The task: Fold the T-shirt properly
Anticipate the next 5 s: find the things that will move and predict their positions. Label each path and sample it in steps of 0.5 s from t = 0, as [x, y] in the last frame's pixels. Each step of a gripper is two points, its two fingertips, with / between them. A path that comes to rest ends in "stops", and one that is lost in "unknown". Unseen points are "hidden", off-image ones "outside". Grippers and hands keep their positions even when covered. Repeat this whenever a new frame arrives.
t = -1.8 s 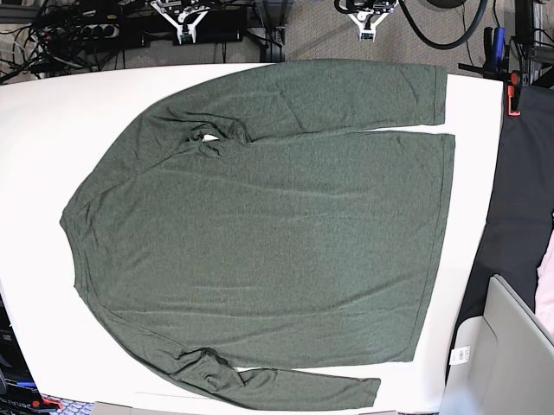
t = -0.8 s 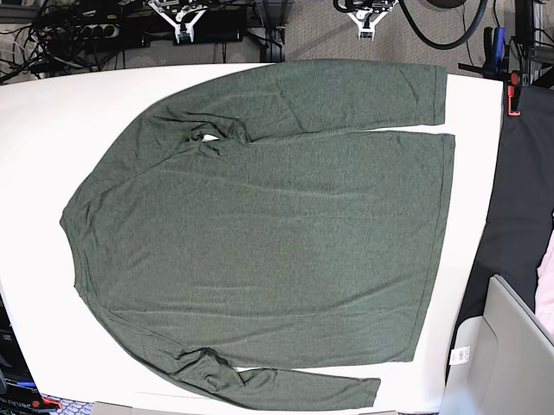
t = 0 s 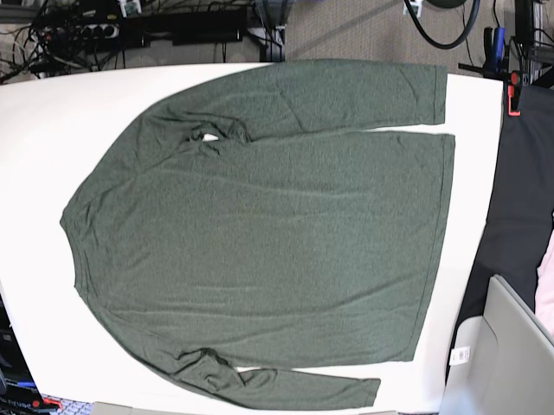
robot's left gripper: outside outside [443, 59]/[442, 59] [450, 79]/[436, 77] [450, 98]/[429, 98] [444, 84]/[424, 87] [432, 87]/[415, 89] [415, 88]/[414, 88] [414, 88]/[413, 88] [414, 86]/[413, 86] [416, 80]/[414, 80]
robot's right gripper: outside [120, 6]/[118, 6] [80, 53]/[79, 53] [81, 82]/[72, 84] [77, 109]/[64, 112] [75, 119]/[63, 122] [76, 118]/[64, 120] [77, 117]/[65, 118] [125, 129]/[101, 127] [145, 148]/[126, 141] [120, 123]/[119, 123]

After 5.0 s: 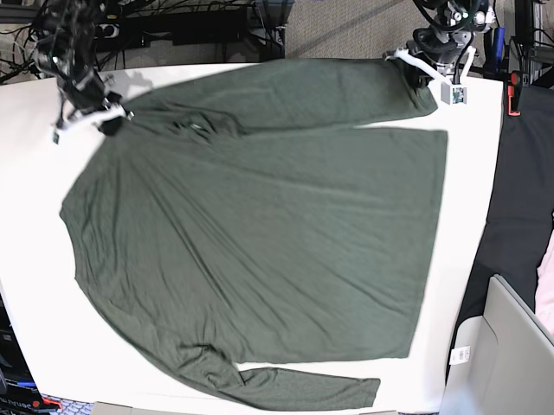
green long-sleeved T-shirt: [261, 224] [250, 227] [245, 234] [245, 241] [245, 241] [245, 241] [244, 241] [246, 247] [248, 255] [252, 269] [252, 271]
robot's left gripper: [416, 80]/[414, 80] [426, 96]/[425, 96] [431, 167]/[430, 167] [424, 148]/[418, 149] [450, 117]/[430, 121] [432, 117]/[413, 121] [400, 130]/[400, 130] [436, 118]/[435, 118] [445, 184]/[444, 184] [420, 228]/[419, 228] [415, 224]/[412, 226]
robot's right gripper: [120, 123]/[119, 123] [111, 119]/[110, 118] [108, 153]/[106, 153] [114, 153]/[113, 153] [113, 151]/[112, 150] [113, 151]/[112, 150] [114, 151]/[113, 150] [113, 133]/[111, 133] [99, 177]/[98, 177] [103, 219]/[102, 219] [114, 225]/[112, 224]

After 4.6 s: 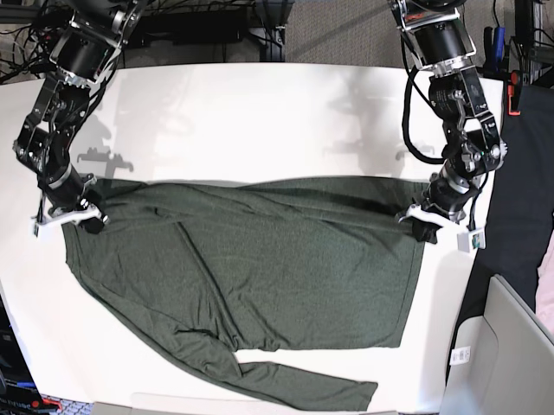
green long-sleeved T-shirt: [253, 271] [252, 271] [251, 271] [251, 271] [251, 271] [251, 271] [251, 271] [251, 271] [251, 271] [251, 271] [240, 254]
robot's left gripper: [420, 233]/[419, 234] [421, 220]/[412, 223] [423, 175]/[410, 180] [409, 184]/[398, 190] [402, 195]/[390, 201] [404, 184]/[393, 191] [416, 179]/[403, 188] [402, 188]/[389, 197] [396, 195]/[395, 195] [399, 196]/[398, 197] [412, 185]/[411, 185]
robot's right gripper: [105, 225]/[104, 224] [112, 225]/[106, 220] [101, 190]/[89, 182] [79, 172]/[68, 162] [81, 173]/[71, 163] [81, 179]/[70, 169] [83, 180]/[73, 170] [83, 179]/[74, 169] [88, 190]/[80, 179] [90, 193]/[89, 191] [77, 158]/[76, 156]

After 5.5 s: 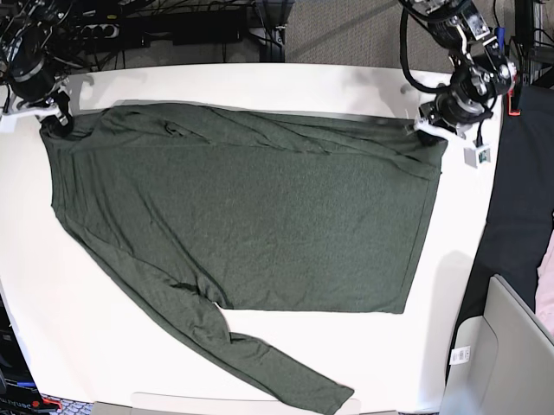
green long-sleeved T-shirt: [238, 220] [238, 198] stops
robot's left gripper: [425, 138]/[424, 138] [429, 113]/[428, 114] [429, 114]/[428, 114] [428, 114]/[427, 115] [429, 115]/[427, 115] [426, 114]/[425, 115] stops
robot's right gripper: [73, 129]/[72, 128] [58, 106]/[57, 105] [70, 98]/[60, 88] [151, 100]/[136, 100] [160, 110]/[142, 118] [186, 90]/[171, 106] [187, 96]/[173, 114] [179, 112]/[177, 114] [178, 95]/[164, 112] [186, 69]/[174, 87] [181, 81]/[179, 84]

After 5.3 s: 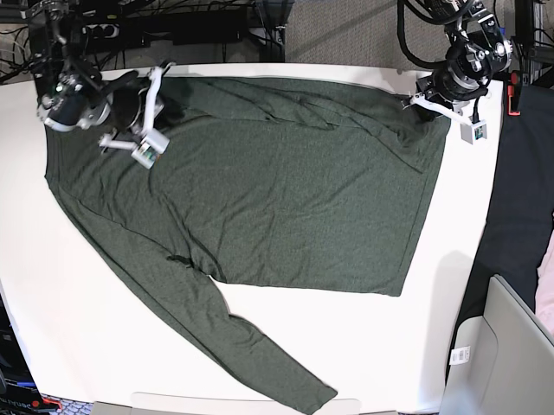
robot's left gripper: [423, 113]/[422, 114] [423, 113]/[422, 113] [423, 113]/[422, 113] [423, 113]/[422, 113] [423, 113]/[422, 113] [423, 113]/[422, 113] [429, 112]/[422, 114] [448, 145]/[437, 149] [418, 224]/[406, 227] [396, 265]/[384, 266] [417, 275]/[400, 280]
robot's right gripper: [179, 108]/[177, 110] [178, 99]/[168, 114] [186, 84]/[174, 102] [176, 101]/[175, 102] [165, 140]/[164, 141] [169, 166]/[168, 167] [175, 157]/[164, 168] [134, 178]/[121, 187] [83, 208]/[69, 212] [85, 236]/[73, 237] [85, 242]/[73, 242]

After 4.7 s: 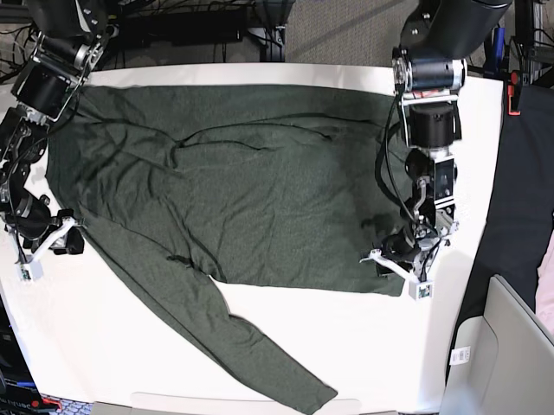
green long-sleeved T-shirt: [239, 200] [239, 200] [238, 200] [235, 198] [236, 198] [237, 197] [237, 194] [236, 193] [236, 193] [236, 193] [226, 179]
robot's left gripper: [398, 268]/[381, 271] [434, 266]/[413, 274] [417, 262]/[394, 266] [387, 260]/[367, 260] [372, 258]/[371, 257] [405, 254]/[403, 254] [417, 257]/[416, 257] [412, 243]/[411, 243] [412, 243]/[411, 243] [409, 246]/[407, 246] [431, 225]/[430, 225]
robot's right gripper: [85, 242]/[73, 243] [86, 242]/[74, 242] [97, 241]/[86, 242] [98, 241]/[86, 241] [96, 241]/[84, 241] [87, 240]/[75, 241] [85, 243]/[73, 243] [88, 230]/[75, 230] [108, 237]/[90, 238] [105, 224]/[104, 225] [67, 191]/[66, 191]

